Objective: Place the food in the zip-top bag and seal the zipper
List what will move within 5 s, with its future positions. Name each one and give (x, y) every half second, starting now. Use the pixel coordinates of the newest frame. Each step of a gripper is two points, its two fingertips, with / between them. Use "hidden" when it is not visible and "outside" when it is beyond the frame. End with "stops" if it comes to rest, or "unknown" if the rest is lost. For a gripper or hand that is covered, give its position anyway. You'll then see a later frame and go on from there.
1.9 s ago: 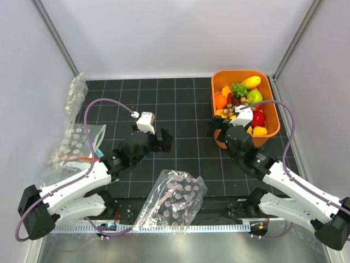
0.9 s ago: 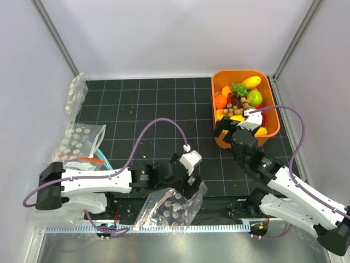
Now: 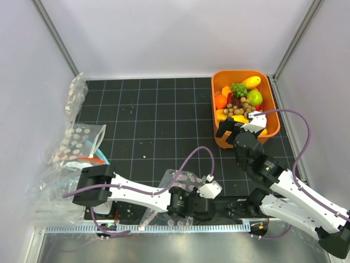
clear dotted zip-top bag with pink zipper: (175, 202) (191, 173) (187, 157) (190, 158) (189, 159) (174, 153) (169, 151) (165, 150) (162, 150) (157, 149) (173, 154)
robot's left gripper: (197, 205)/(197, 205) (204, 164)/(204, 164) (196, 154)/(196, 154) (210, 165)/(210, 165) (189, 146)/(189, 146) (171, 136)/(171, 136) (166, 134)/(166, 134) (162, 134)/(162, 134) (161, 135)/(161, 135) (160, 135)/(160, 135) (173, 139)/(173, 139)
robot's right gripper: (221, 122)/(241, 127) (221, 123)/(241, 127) (220, 123)/(240, 127) (221, 122)/(241, 127) (228, 121)/(248, 128) (227, 122)/(247, 129) (199, 135)/(212, 134) (183, 145)/(195, 144) (170, 155)/(181, 153) (167, 156)/(177, 154) (192, 130)/(203, 130)

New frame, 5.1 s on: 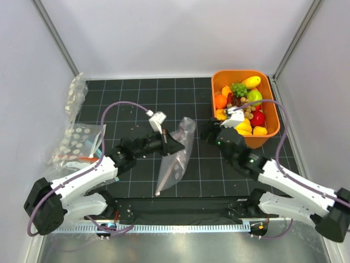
clear dotted zip-top bag with pink zipper: (176, 155) (209, 191) (201, 177) (193, 168) (177, 159) (166, 155) (166, 155) (177, 150) (195, 160) (230, 179) (213, 190)
robot's left gripper: (184, 146)/(184, 146) (209, 180)/(209, 180) (208, 169)/(208, 169) (193, 150)/(194, 150) (169, 141)/(173, 142) (164, 141)/(165, 141) (168, 141)/(168, 141) (175, 141)/(175, 141) (203, 163)/(203, 163) (236, 170)/(236, 170) (199, 179)/(199, 179)
robot's right gripper: (201, 125)/(213, 126) (226, 121)/(239, 125) (227, 122)/(241, 126) (226, 123)/(240, 127) (217, 126)/(232, 129) (202, 133)/(215, 133) (197, 136)/(207, 135) (198, 132)/(209, 132) (228, 123)/(241, 126) (249, 123)/(261, 129) (247, 124)/(259, 129)

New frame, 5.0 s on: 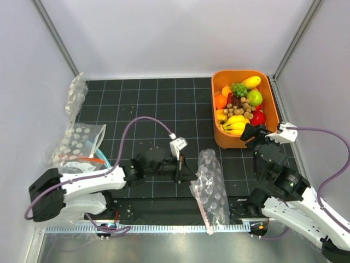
clear dotted zip-top bag with pink zipper: (211, 191) (192, 181) (172, 168) (167, 161) (167, 157) (167, 157) (167, 157) (167, 157) (166, 148) (167, 140) (167, 139)
robot's left gripper: (197, 177)/(197, 177) (175, 176)/(175, 176) (161, 154)/(161, 154) (159, 132)/(173, 131) (160, 133)/(178, 137) (149, 133)/(169, 136) (149, 131)/(169, 135) (149, 132)/(169, 135) (149, 132)/(169, 135) (150, 132)/(169, 136) (163, 144)/(179, 154)
robot's right gripper: (247, 124)/(259, 129) (227, 125)/(240, 127) (221, 126)/(233, 127) (220, 126)/(232, 127) (213, 129)/(225, 128) (192, 141)/(206, 138) (184, 147)/(201, 143) (185, 147)/(198, 145) (183, 129)/(183, 129) (181, 122)/(197, 119) (198, 127)/(215, 128)

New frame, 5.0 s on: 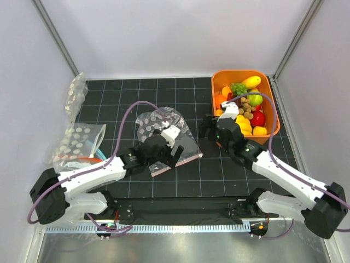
clear dotted zip-top bag with pink zipper: (167, 139) (167, 139) (167, 139) (167, 139) (166, 139) (166, 138) (166, 138) (165, 138) (163, 137) (156, 138) (155, 138)
robot's left gripper: (164, 145)/(179, 156) (172, 154)/(182, 166) (175, 157)/(182, 166) (184, 157)/(189, 164) (187, 160)/(188, 160) (185, 153)/(188, 156) (185, 152)/(192, 160) (186, 152)/(192, 159) (191, 153)/(191, 153) (183, 149)/(183, 149) (177, 142)/(177, 142)
robot's right gripper: (200, 126)/(216, 127) (205, 123)/(221, 125) (205, 123)/(221, 125) (205, 123)/(221, 125) (205, 122)/(222, 125) (204, 123)/(220, 125) (212, 123)/(228, 126) (217, 122)/(232, 126) (217, 122)/(233, 126) (208, 125)/(223, 128) (192, 133)/(205, 134)

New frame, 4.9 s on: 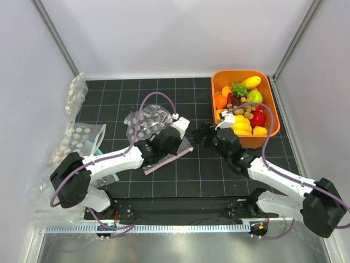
clear dotted zip-top bag with pink zipper: (155, 138) (155, 138) (155, 138) (154, 137) (149, 142) (160, 139) (167, 135) (169, 134) (167, 132) stops
robot's left gripper: (177, 142)/(177, 142) (164, 140)/(180, 150) (165, 151)/(179, 162) (171, 149)/(176, 151) (170, 153)/(170, 153) (170, 140)/(170, 140) (173, 137)/(173, 137) (171, 137)/(171, 137) (167, 134)/(167, 134) (162, 132)/(162, 132) (162, 133)/(162, 133)
robot's right gripper: (193, 132)/(206, 133) (194, 130)/(208, 131) (201, 126)/(216, 128) (202, 126)/(217, 128) (197, 129)/(211, 131) (185, 136)/(196, 136) (177, 140)/(184, 138) (168, 150)/(173, 146) stops

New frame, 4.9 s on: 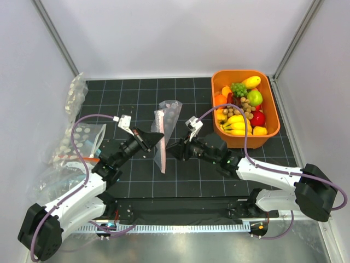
clear dotted zip-top bag with pink zipper: (165, 130) (166, 131) (166, 131) (166, 132) (167, 132) (166, 132) (166, 132) (167, 132) (168, 133) (168, 135) (168, 138)
robot's left gripper: (162, 133)/(162, 133) (164, 134)/(164, 134) (164, 134)/(164, 134) (164, 134)/(164, 134) (165, 134)/(165, 134) (165, 134)/(165, 134) (165, 134)/(165, 134) (167, 135)/(167, 135) stops

